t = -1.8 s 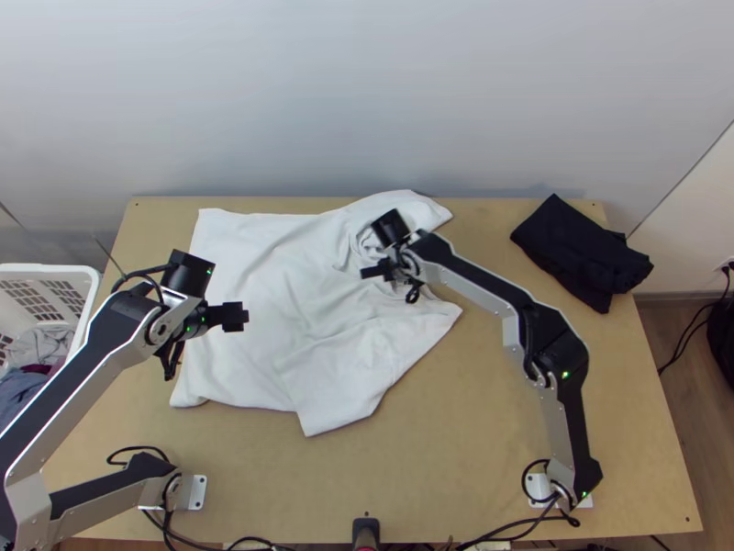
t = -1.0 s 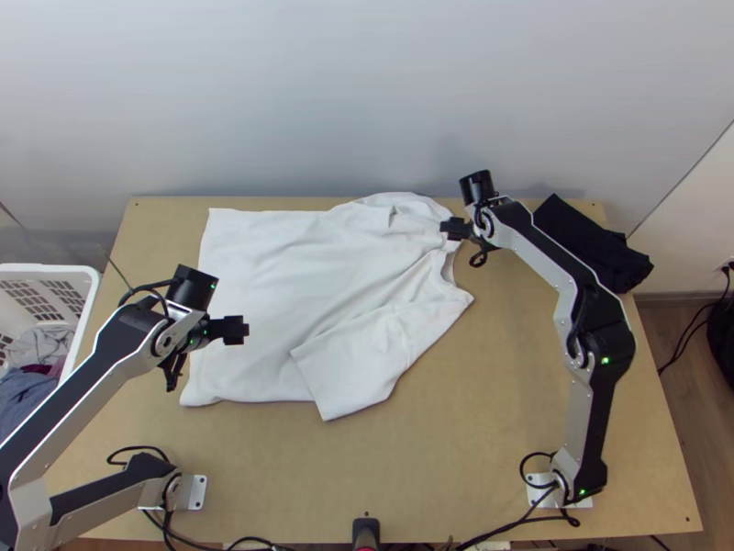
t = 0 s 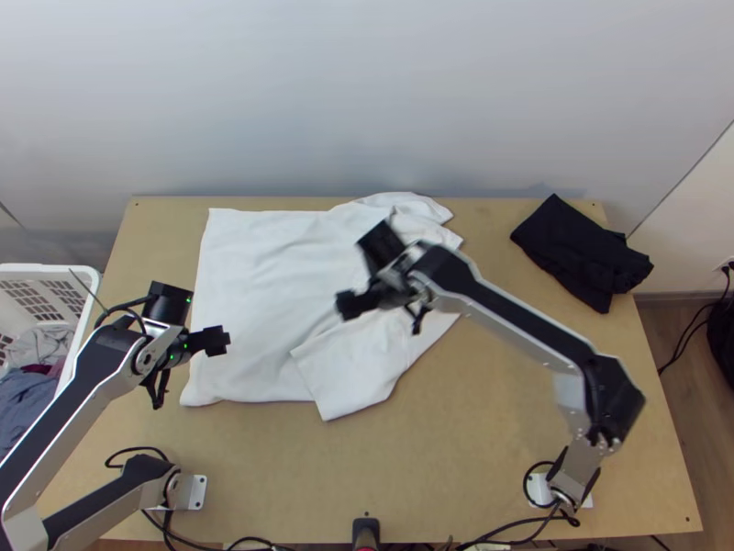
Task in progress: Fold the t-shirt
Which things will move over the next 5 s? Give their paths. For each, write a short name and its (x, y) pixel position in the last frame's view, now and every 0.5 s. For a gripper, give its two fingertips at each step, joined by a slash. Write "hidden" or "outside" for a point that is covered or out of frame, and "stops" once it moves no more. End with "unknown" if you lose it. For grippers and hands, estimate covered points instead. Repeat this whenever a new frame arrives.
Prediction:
white t-shirt: (319, 301) (319, 301) (319, 301) (319, 301) (319, 301) (319, 301) (319, 300) (324, 305) (330, 310) (335, 316) (335, 316)
robot's left gripper: (173, 349)/(216, 341) (167, 360)/(210, 349) (165, 364)/(208, 353) (163, 367)/(205, 355) (162, 366)/(204, 354) (162, 365)/(205, 353) (171, 356)/(213, 345) (173, 354)/(215, 345) (169, 368)/(213, 362) (159, 384)/(204, 380) (161, 391)/(204, 388)
robot's right gripper: (340, 309)/(380, 297) (293, 363)/(330, 341) (285, 366)/(318, 342) (281, 361)/(312, 337) (295, 353)/(307, 344) (310, 341)/(310, 341) (417, 314)/(418, 314) (496, 373)/(496, 373) (512, 423)/(512, 423) (493, 447)/(521, 417) (479, 347)/(522, 334)

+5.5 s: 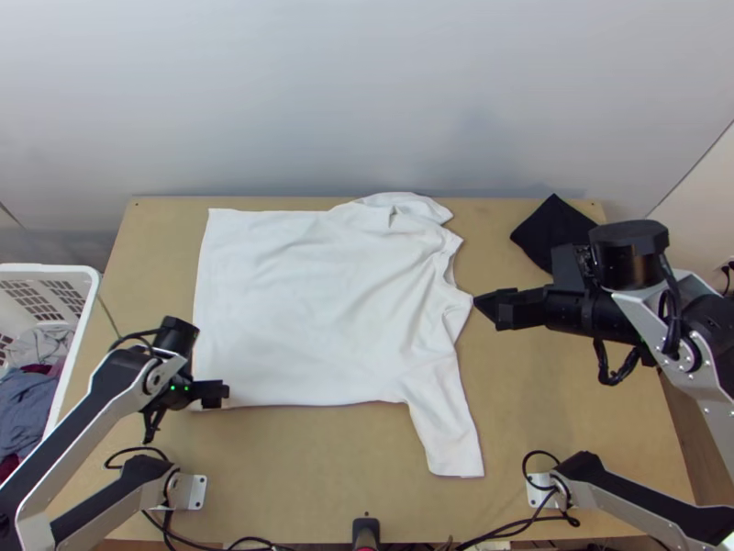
robot's left gripper: (177, 403)/(214, 401) (203, 397)/(203, 397) (178, 409)/(178, 409) (157, 406)/(185, 408) (160, 351)/(195, 331) (186, 297)/(217, 274) (209, 282)/(244, 265) (215, 294)/(252, 279) (217, 306)/(254, 294) (186, 340)/(228, 331) (174, 373)/(218, 374)
robot's right gripper: (468, 299)/(511, 295) (467, 293)/(510, 290) (462, 290)/(506, 287) (454, 295)/(497, 294) (449, 290)/(490, 294) (419, 328)/(458, 326) (408, 349)/(446, 340) (436, 389)/(474, 374) (455, 422)/(492, 399) (461, 364)/(505, 350) (467, 345)/(511, 338)

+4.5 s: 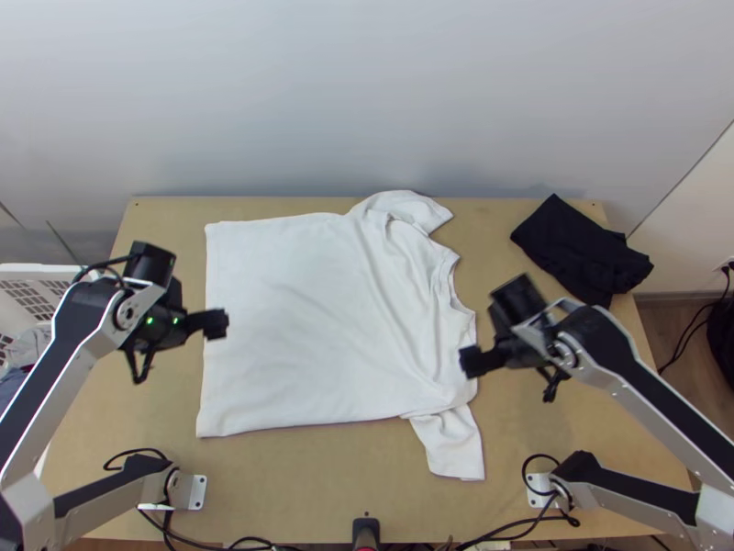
white t-shirt: (338, 327) (338, 327) (338, 327) (338, 327) (338, 327) (338, 327) (339, 326) (339, 324) (341, 329) (343, 340) (343, 346)
robot's left gripper: (186, 340)/(228, 331) (174, 373)/(218, 374) (177, 409)/(220, 413) (187, 427)/(221, 430) (213, 422)/(213, 422) (212, 429)/(212, 429) (211, 428)/(211, 428) (211, 419)/(211, 419) (200, 412)/(200, 412) (203, 439)/(203, 439) (181, 408)/(218, 414)
robot's right gripper: (461, 364)/(505, 350) (467, 345)/(511, 338) (469, 359)/(512, 353) (462, 376)/(504, 367) (456, 412)/(494, 399) (456, 444)/(492, 427) (449, 459)/(482, 437) (460, 440)/(463, 438) (466, 447)/(466, 446) (472, 486)/(472, 486) (458, 491)/(466, 478)

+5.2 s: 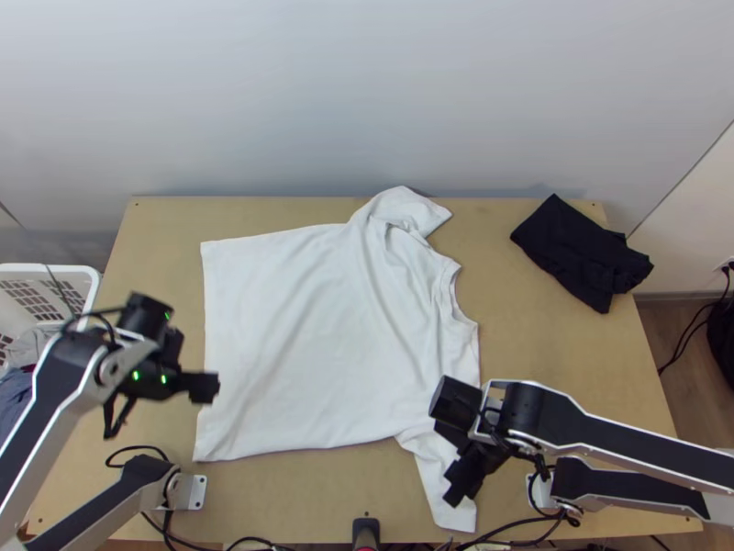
robot's left gripper: (175, 391)/(217, 394) (166, 290)/(208, 282) (182, 257)/(222, 251) (192, 249)/(228, 245) (193, 249)/(226, 244) (213, 240)/(214, 239) (211, 240)/(211, 240) (206, 242)/(206, 242) (205, 242)/(205, 242) (202, 243)/(202, 243) (199, 232)/(199, 232)
robot's right gripper: (452, 487)/(463, 470) (427, 391)/(453, 373) (435, 257)/(476, 253) (448, 190)/(488, 195) (442, 185)/(479, 191) (438, 198)/(473, 205) (431, 209)/(462, 218) (425, 214)/(455, 224) (426, 215)/(453, 223) (429, 214)/(440, 217) (442, 197)/(443, 197)

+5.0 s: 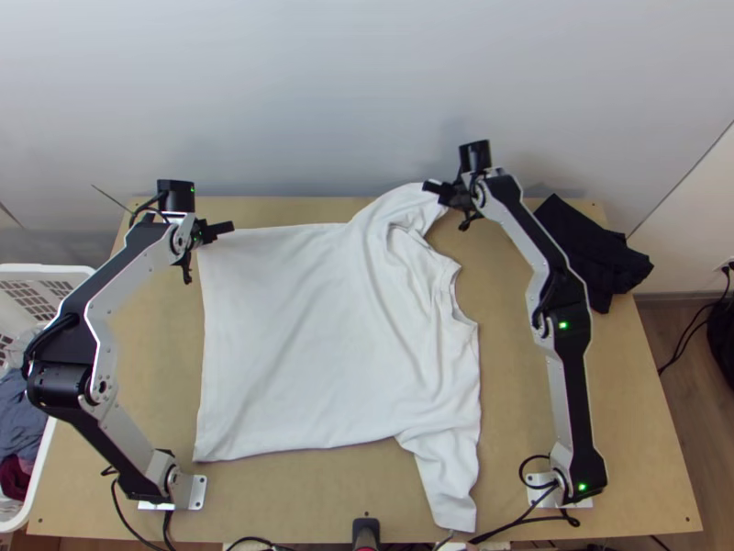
white t-shirt: (342, 344) (339, 328) (330, 290) (329, 300) (331, 317) (333, 332) (334, 335) stops
robot's left gripper: (199, 232)/(199, 232) (193, 207)/(193, 207) (176, 178)/(176, 178) (183, 189)/(183, 189) (183, 220)/(183, 220) (182, 267)/(182, 267) (183, 302)/(183, 302) (182, 321)/(182, 321) (175, 342)/(202, 334) (174, 379)/(203, 374) (178, 391)/(201, 389)
robot's right gripper: (442, 197)/(443, 197) (465, 161)/(466, 161) (474, 119)/(475, 119) (453, 149)/(454, 149) (455, 198)/(456, 199) (465, 254)/(466, 254) (463, 298)/(464, 299) (456, 325)/(463, 325) (447, 316)/(481, 316) (453, 334)/(490, 332) (449, 353)/(485, 348)

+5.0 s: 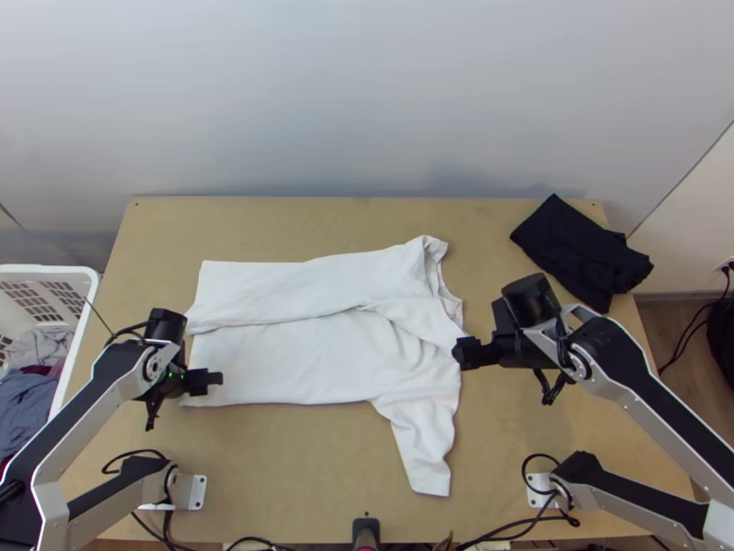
white t-shirt: (337, 337) (337, 336) (337, 334) (337, 334) (337, 331) (332, 322) (330, 308) (328, 292) (328, 282) stops
robot's left gripper: (178, 391)/(201, 389) (191, 384)/(191, 384) (188, 378)/(188, 378) (188, 376)/(188, 376) (185, 374)/(185, 374) (183, 348)/(183, 348) (169, 287)/(169, 287) (177, 248)/(177, 248) (194, 240)/(194, 240) (183, 253)/(215, 239) (178, 268)/(214, 254)
robot's right gripper: (449, 353)/(485, 348) (435, 391)/(470, 379) (439, 453)/(470, 434) (425, 470)/(454, 451) (433, 453)/(435, 452) (430, 381)/(430, 381) (431, 287)/(432, 287) (431, 239)/(432, 239) (434, 237)/(435, 238) (424, 224)/(447, 227) (412, 214)/(444, 218)

